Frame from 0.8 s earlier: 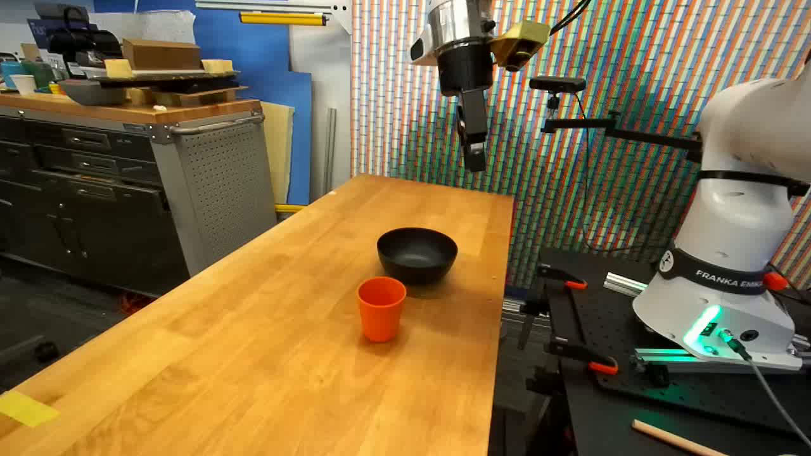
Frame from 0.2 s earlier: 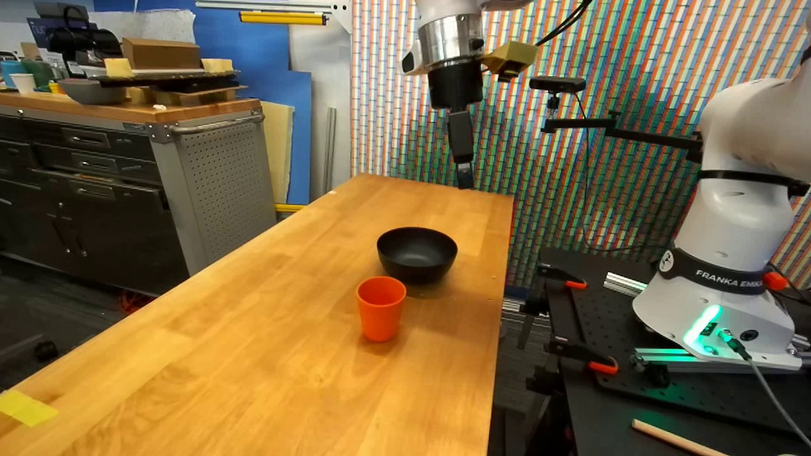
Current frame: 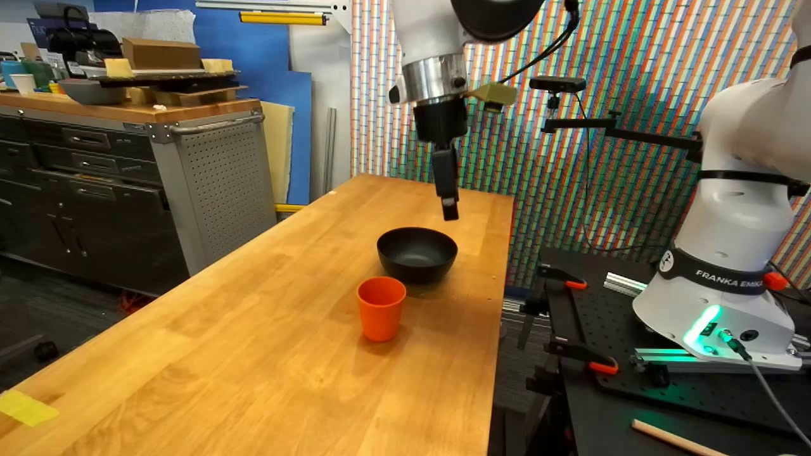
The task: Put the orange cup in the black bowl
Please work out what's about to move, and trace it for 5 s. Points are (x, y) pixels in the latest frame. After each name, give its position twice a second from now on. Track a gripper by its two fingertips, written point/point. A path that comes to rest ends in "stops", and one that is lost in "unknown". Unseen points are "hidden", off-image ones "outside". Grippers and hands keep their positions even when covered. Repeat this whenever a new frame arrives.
orange cup: (381, 309) (381, 309) (381, 309) (384, 308) (381, 303) (370, 243) (399, 224) (424, 226) (419, 242) (416, 250) (416, 250)
gripper: (453, 201)/(452, 218) (421, 252)/(412, 278) (399, 263)/(387, 289) (394, 286)/(388, 300) (389, 295)/(389, 297) (374, 245)/(373, 247) (412, 200)/(411, 201) (439, 223)/(438, 224) (426, 237)/(425, 238) (431, 213)/(417, 222) (458, 156)/(442, 171)

